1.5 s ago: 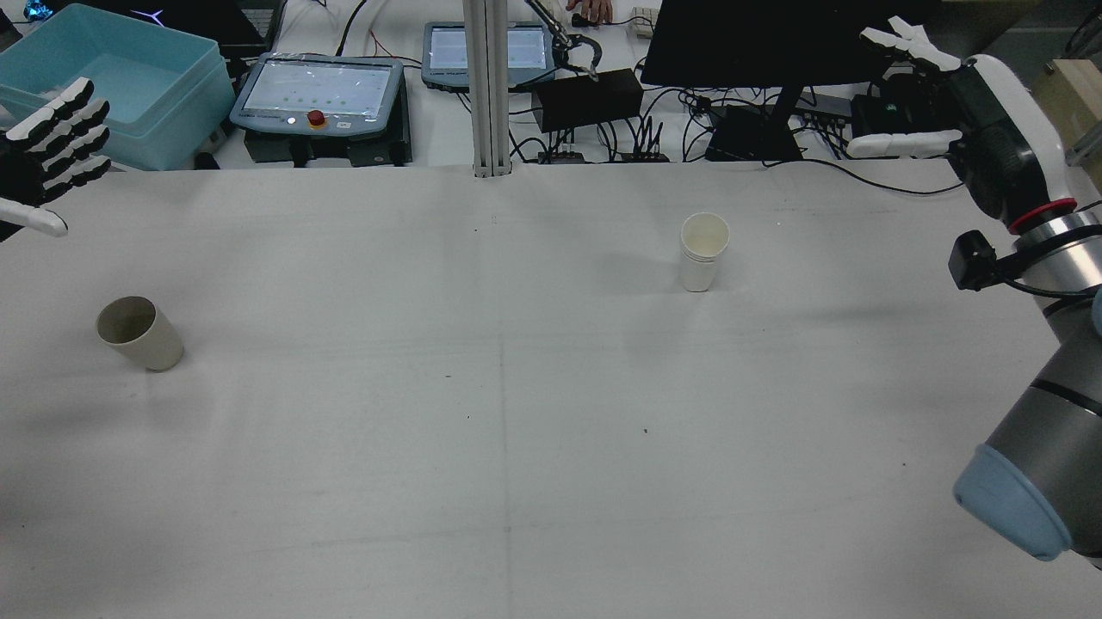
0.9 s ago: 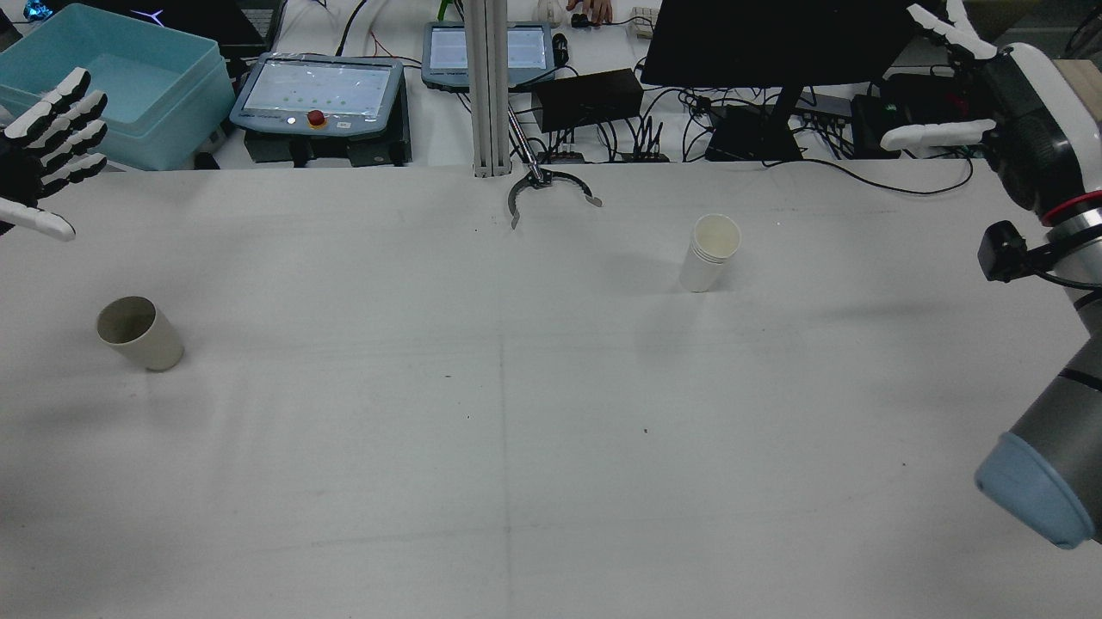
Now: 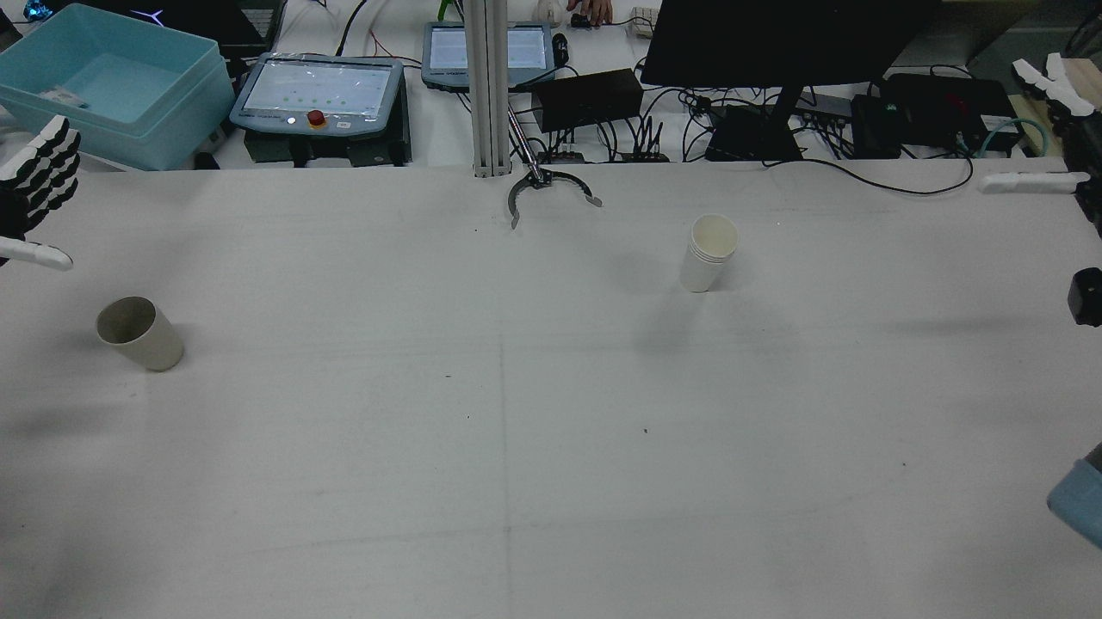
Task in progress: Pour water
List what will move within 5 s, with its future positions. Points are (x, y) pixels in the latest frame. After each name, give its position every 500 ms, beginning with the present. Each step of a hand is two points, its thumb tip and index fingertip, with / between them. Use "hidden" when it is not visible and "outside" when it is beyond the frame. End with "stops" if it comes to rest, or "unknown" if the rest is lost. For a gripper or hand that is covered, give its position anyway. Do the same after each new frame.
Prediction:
beige cup: (141, 334) (141, 334) (141, 334) (141, 334) (141, 334) (141, 334) (142, 334) (141, 334) (135, 334) (146, 320) (153, 311)
left robot hand: (71, 263)/(65, 119) (85, 299)/(76, 157) (98, 336)/(87, 195) (112, 371)/(99, 232) (128, 369)/(116, 230) (143, 375)/(136, 237) (152, 387)/(157, 255) (154, 384)/(165, 262) (154, 354)/(153, 253) (165, 337)/(168, 239) (172, 326)/(178, 230)
right robot hand: (981, 184)/(1016, 64) (984, 186)/(1018, 68) (987, 187)/(1019, 72) (990, 189)/(1021, 76) (986, 190)/(1013, 78) (983, 191)/(1009, 80) (983, 191)/(1009, 81) (983, 191)/(1009, 81) (981, 191)/(1008, 82) (960, 193)/(986, 89) (911, 208)/(932, 109)

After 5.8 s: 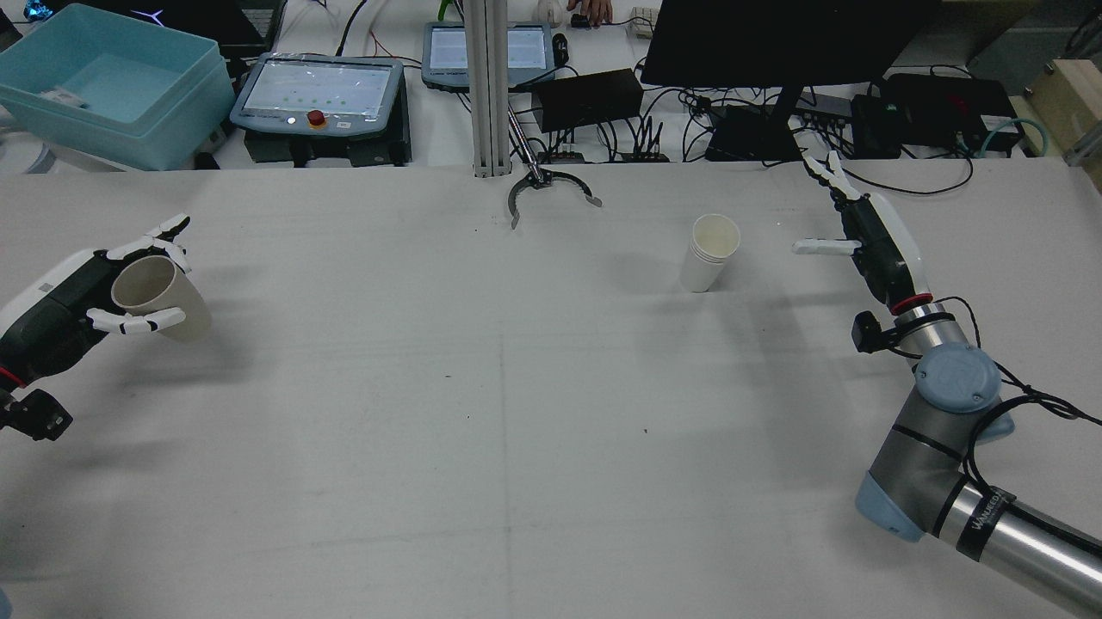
beige cup: (162, 299) (159, 292) (157, 292) (157, 294) (157, 294) (157, 294) (153, 294) (141, 297) (140, 295) (220, 285) (426, 276)
stack of white paper cups: (709, 253) (709, 253) (709, 253) (709, 253) (706, 252) (703, 252) (701, 253) (707, 260) (704, 264) (698, 246) (710, 225)
left robot hand: (182, 315)/(189, 218) (181, 307)/(188, 209) (179, 308)/(186, 211) (179, 311)/(186, 213) (179, 311)/(186, 213) (179, 311)/(186, 213) (175, 310)/(182, 213) (162, 311)/(169, 215) (160, 309)/(167, 214) (241, 301)/(254, 209) (449, 296)/(460, 200)
right robot hand: (797, 246)/(804, 158) (803, 238)/(812, 161) (764, 257)/(781, 181) (733, 262)/(753, 188) (712, 261)/(735, 188) (691, 269)/(713, 196) (677, 276)/(694, 204) (675, 277)/(687, 232) (671, 274)/(687, 234) (666, 254)/(686, 210) (676, 234)/(698, 187)

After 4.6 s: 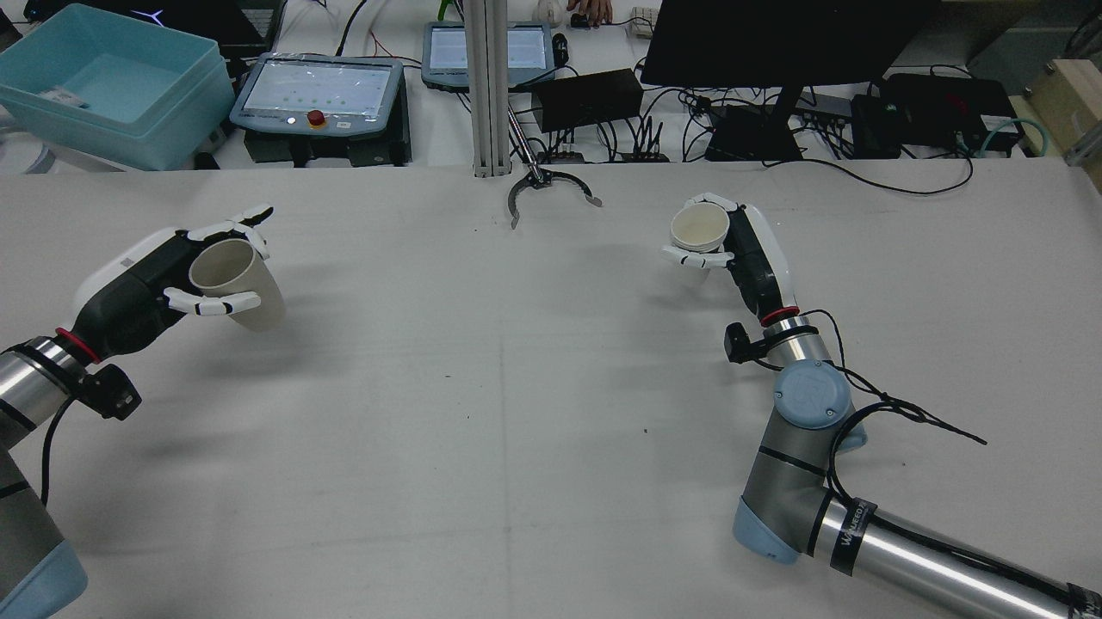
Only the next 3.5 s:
beige cup: (238, 284) (449, 276) (511, 291) (517, 312) (518, 316) (515, 307) (424, 263) (317, 217)
stack of white paper cups: (697, 242) (710, 220) (700, 174) (675, 104) (613, 156) (571, 203) (658, 135) (768, 46)
left robot hand: (258, 299)/(272, 208) (473, 298)/(483, 201) (534, 320)/(545, 216) (542, 338)/(551, 235) (544, 342)/(553, 239) (538, 330)/(544, 232) (447, 281)/(452, 185) (341, 229)/(346, 132)
right robot hand: (665, 249)/(685, 205) (675, 229)/(699, 180) (656, 197)/(691, 116) (618, 159)/(641, 37) (550, 217)/(574, 95) (527, 259)/(532, 143) (613, 180)/(626, 83) (713, 79)/(746, 3)

